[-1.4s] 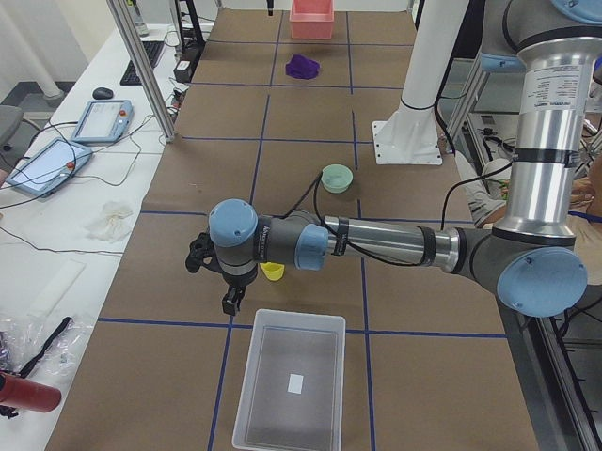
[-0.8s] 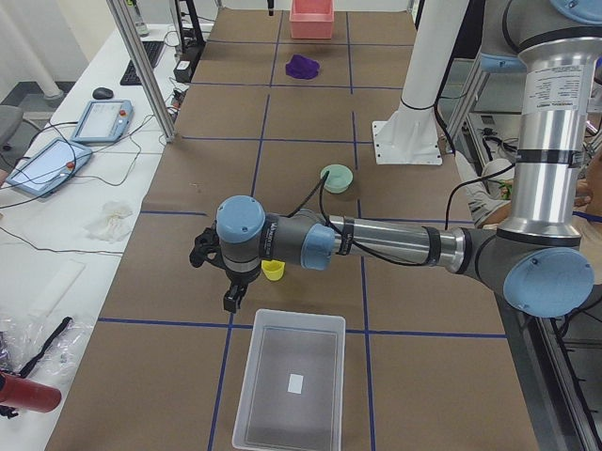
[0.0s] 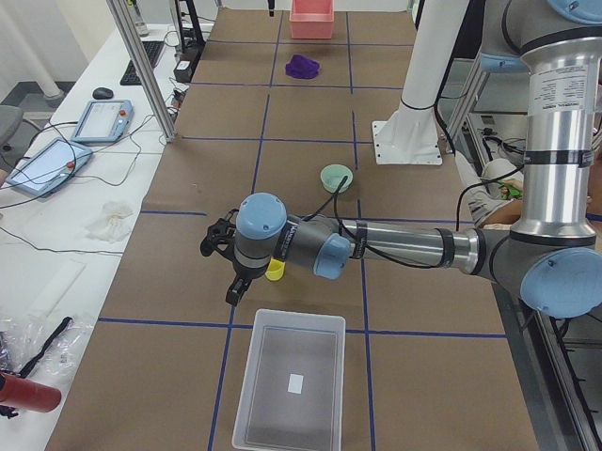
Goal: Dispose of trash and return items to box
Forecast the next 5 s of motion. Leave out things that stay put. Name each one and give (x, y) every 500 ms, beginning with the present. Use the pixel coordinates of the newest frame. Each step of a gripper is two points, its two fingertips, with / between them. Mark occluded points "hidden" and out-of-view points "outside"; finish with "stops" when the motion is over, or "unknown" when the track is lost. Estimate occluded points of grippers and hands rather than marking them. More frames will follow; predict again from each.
yellow cup: (273, 269) (273, 269) (273, 269) (273, 269) (273, 269) (272, 262) (268, 242) (270, 261) (277, 326) (285, 341) (293, 345)
robot's left gripper: (237, 297)/(255, 268) (252, 275)/(264, 248) (257, 282)/(265, 255) (263, 283)/(270, 258) (266, 290)/(273, 266) (269, 286)/(273, 272) (268, 257)/(269, 256) (253, 246)/(253, 245) (261, 329)/(261, 328) (285, 367)/(286, 365) (294, 361)/(295, 360)
robot's right gripper: (272, 17)/(270, 10) (272, 16)/(270, 10) (272, 17)/(270, 10) (272, 17)/(270, 11) (272, 17)/(270, 11) (272, 17)/(270, 11) (271, 17)/(269, 10) (273, 19)/(272, 14) (284, 30)/(284, 25) (287, 34)/(287, 28) (288, 36)/(289, 31)

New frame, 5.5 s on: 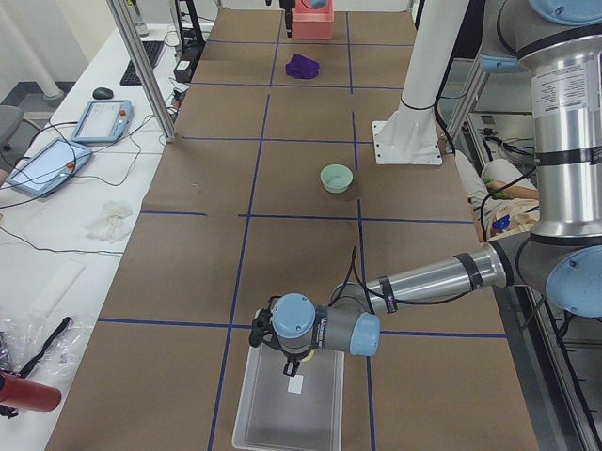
purple cloth: (302, 67) (302, 67) (302, 67) (299, 63) (292, 57) (286, 50) (280, 33) (273, 7) (284, 4) (296, 3) (307, 3)
robot's left gripper: (298, 358)/(298, 357) (296, 357)/(297, 355) (274, 351)/(285, 326) (253, 313)/(262, 288) (264, 257)/(269, 234) (294, 215)/(298, 190) (316, 192)/(315, 170) (329, 195)/(326, 174) (337, 201)/(335, 182) (336, 199)/(335, 186) (334, 192)/(334, 190)
robot's right gripper: (290, 38)/(290, 32) (297, 45)/(297, 39) (302, 55)/(301, 47) (300, 62)/(300, 54) (303, 64)/(303, 59) (295, 53)/(295, 52) (278, 14)/(278, 13) outside outside outside outside

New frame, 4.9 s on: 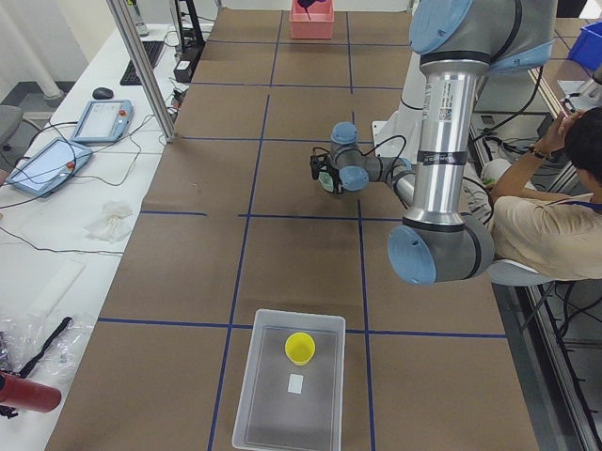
pale green bowl: (335, 179) (331, 169) (326, 160) (305, 158) (284, 155) (252, 258) (268, 329) (295, 391) hidden hidden hidden
purple cloth: (307, 2) (311, 9) (315, 16) stops
robot's left gripper: (335, 193)/(334, 190) (333, 188)/(333, 187) (327, 173)/(327, 172) (303, 155)/(303, 154) (264, 186)/(264, 185) (228, 293)/(229, 293) (259, 391)/(259, 390) (287, 419)/(287, 418) (294, 419)/(294, 418) (296, 420)/(298, 415) (264, 402)/(277, 368)

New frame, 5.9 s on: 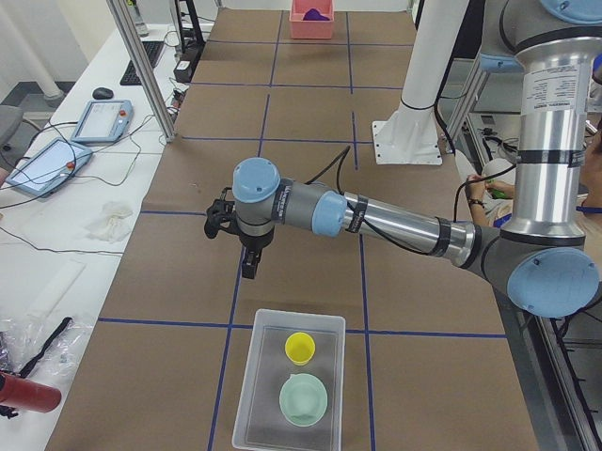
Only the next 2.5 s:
robot's left gripper: (252, 273)/(261, 242) (259, 265)/(268, 236) (269, 274)/(275, 244) (284, 309)/(293, 277) (292, 309)/(296, 275) (287, 317)/(293, 284)

